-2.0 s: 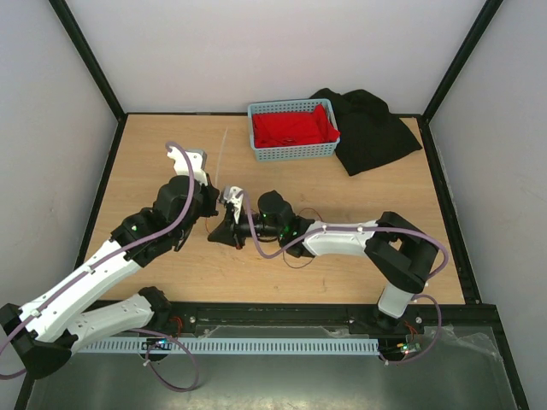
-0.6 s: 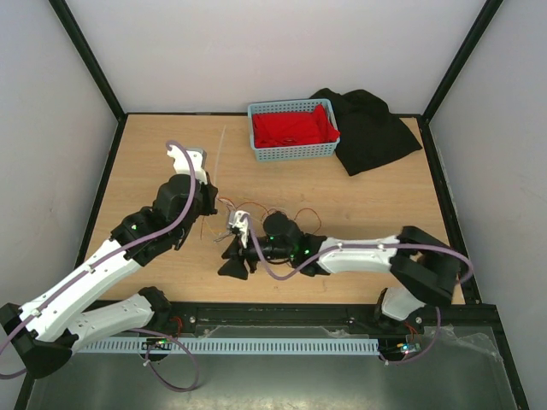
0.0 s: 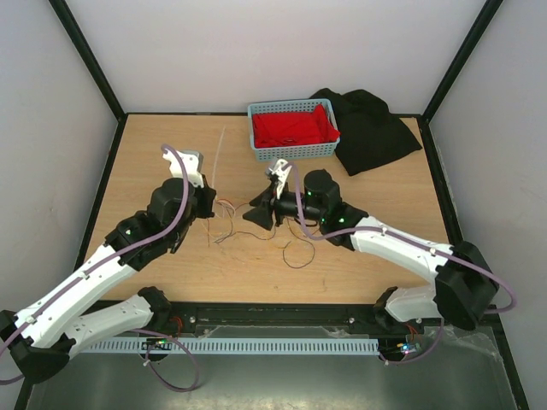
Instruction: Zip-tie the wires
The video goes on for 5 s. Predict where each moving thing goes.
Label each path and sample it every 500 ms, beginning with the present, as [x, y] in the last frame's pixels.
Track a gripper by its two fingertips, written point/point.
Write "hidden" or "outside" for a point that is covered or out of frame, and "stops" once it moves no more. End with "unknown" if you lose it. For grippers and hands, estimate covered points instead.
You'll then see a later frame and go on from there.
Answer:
white zip tie: [216, 163] [219, 164] [218, 165] [214, 164] [209, 164] [206, 165] [203, 166] [200, 166] [198, 166] [200, 167] [210, 170]
robot's left gripper: [212, 190]/[213, 190] [215, 193]/[216, 193] [215, 193]/[216, 193] [209, 192]/[210, 192] [208, 193]/[209, 193] [204, 193]/[205, 193] [201, 194]/[202, 194] [200, 194]/[201, 194] [198, 194]/[199, 194] [197, 194]/[198, 194] [204, 198]/[205, 198]
robot's right gripper: [243, 217]/[249, 204] [234, 216]/[238, 206] [234, 212]/[234, 211] [245, 212]/[245, 212] [255, 211]/[255, 211] [265, 208]/[265, 208] [277, 201]/[277, 201] [288, 199]/[288, 199] [303, 194]/[303, 194] [307, 194]/[307, 194] [292, 200]/[299, 192]

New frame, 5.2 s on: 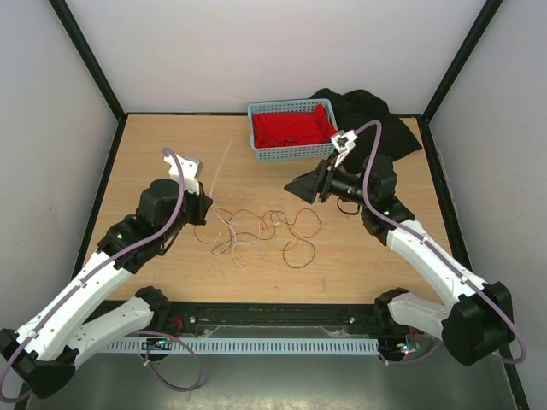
robot's right gripper: [285, 186]/[292, 180] [251, 186]/[258, 182] [239, 208]/[242, 204] [231, 246]/[235, 238] [228, 248]/[233, 239] [222, 244]/[229, 235] [222, 239]/[223, 238] [240, 251]/[240, 251] [251, 256]/[251, 256] [246, 258]/[251, 250] [240, 226]/[252, 212]

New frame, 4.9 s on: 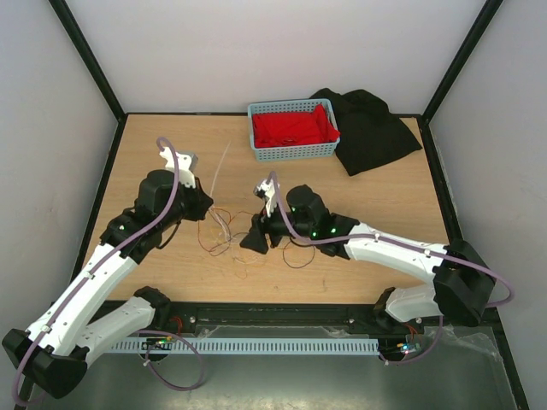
white zip tie: [216, 174] [222, 177] [226, 178] [222, 171] [217, 162] [219, 163] [228, 182] [223, 167] [217, 166] [213, 167] [210, 165]
robot's left gripper: [210, 199]/[211, 199] [214, 202]/[215, 202] [217, 204]/[218, 204] [218, 202]/[219, 202] [220, 197]/[221, 198] [222, 204]/[222, 204] [219, 211]/[220, 211] [216, 200]/[217, 200] [207, 196]/[208, 196] [206, 197]/[207, 197] [201, 197]/[203, 197]
robot's right gripper: [241, 243]/[249, 230] [235, 190]/[251, 182] [219, 178]/[234, 174] [216, 181]/[217, 181] [211, 170]/[211, 170] [215, 168]/[215, 168] [214, 161]/[222, 159] [254, 184]/[266, 166] [230, 230]/[236, 197] [209, 230]/[218, 198] [204, 224]/[213, 195]

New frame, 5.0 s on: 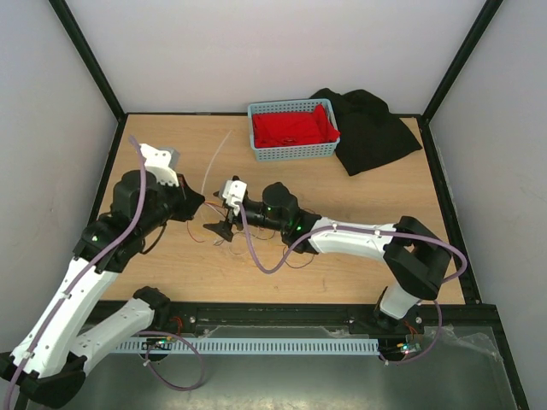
bundle of coloured wires: [252, 231] [254, 231] [259, 225] [264, 224] [269, 224] [273, 225] [273, 226] [273, 227] [271, 232] [273, 236] [274, 240]
white zip tie: [210, 165] [206, 163] [214, 175] [223, 178] [231, 179] [238, 179] [234, 182] [231, 186] [229, 192] [236, 193] [243, 194]
robot's left gripper: [202, 197]/[203, 197] [198, 200]/[199, 200] [185, 195]/[211, 206] [189, 195]/[214, 220] [216, 186]/[237, 212] [233, 185]/[245, 203] [241, 195]/[243, 200] [241, 204]/[241, 205] [239, 207]/[239, 208] [247, 219]/[247, 220] [250, 221]/[250, 222]
robot's right gripper: [204, 224]/[213, 195] [214, 209]/[214, 209] [228, 203]/[228, 203] [250, 194]/[250, 194] [252, 201]/[252, 201] [253, 204]/[253, 204] [252, 204]/[252, 204] [253, 203]/[253, 202] [261, 215]/[265, 199] [247, 201]/[252, 195] [242, 209]/[245, 206]

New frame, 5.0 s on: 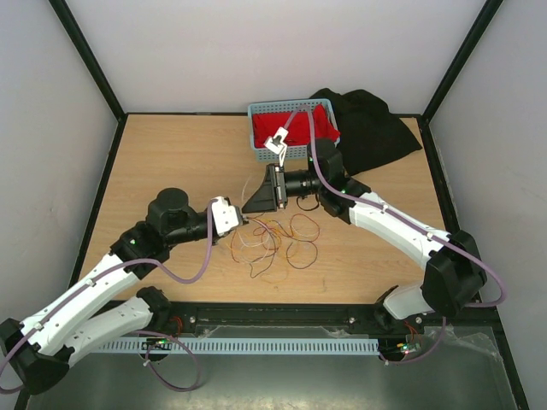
white zip tie: [244, 194] [241, 189] [239, 184] [238, 178] [239, 176] [243, 173] [243, 169] [244, 167] [244, 167] [244, 167] [240, 170]
robot's left gripper: [250, 220]/[250, 221] [250, 221]/[250, 222] [252, 224]/[253, 225] [248, 217]/[251, 226] [233, 208]/[245, 232] [241, 204]/[255, 217] [248, 200]/[256, 204] [248, 202]/[257, 206] [252, 202]/[259, 205] [256, 204]/[258, 206] [255, 208]/[257, 209]
robot's right gripper: [242, 209]/[245, 206] [242, 209]/[247, 205] [238, 204]/[240, 203] [240, 200]/[240, 200] [240, 199]/[240, 199] [242, 193]/[242, 193] stops

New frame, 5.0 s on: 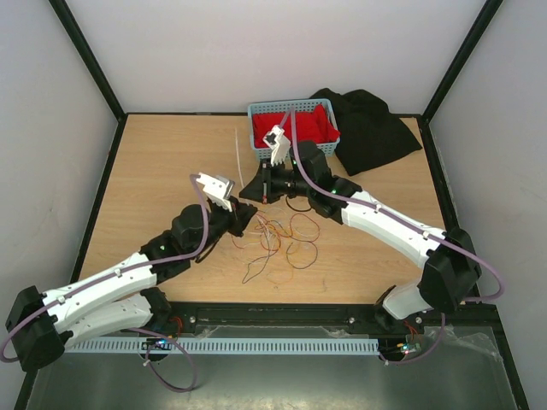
bundle of coloured wires: [275, 241] [276, 240] [275, 239] [274, 239] [274, 239] [273, 239] [272, 239] [272, 240] [269, 241] [261, 241] [255, 238]
white zip tie: [239, 170] [237, 169] [237, 167] [236, 166] [237, 164] [236, 166] [235, 168] [236, 172] [235, 174] [230, 172] [219, 162]
robot's left gripper: [255, 208]/[257, 209] [253, 206]/[257, 209] [251, 199]/[260, 204] [249, 197]/[258, 202] [248, 195]/[256, 200] [248, 201]/[252, 203] [249, 204]/[250, 205] [251, 208]/[252, 209] [244, 210]/[245, 210] [225, 204]/[226, 204] [227, 200]/[227, 200]
robot's right gripper: [241, 192]/[241, 192] [239, 193]/[239, 193] [237, 190]/[237, 190] [236, 189]/[236, 189] [236, 188]/[236, 188] [237, 188]/[237, 188] [237, 188]/[237, 188] [238, 192]/[238, 192] [242, 183]/[246, 182] [267, 199]/[279, 177] [236, 231]/[249, 200]

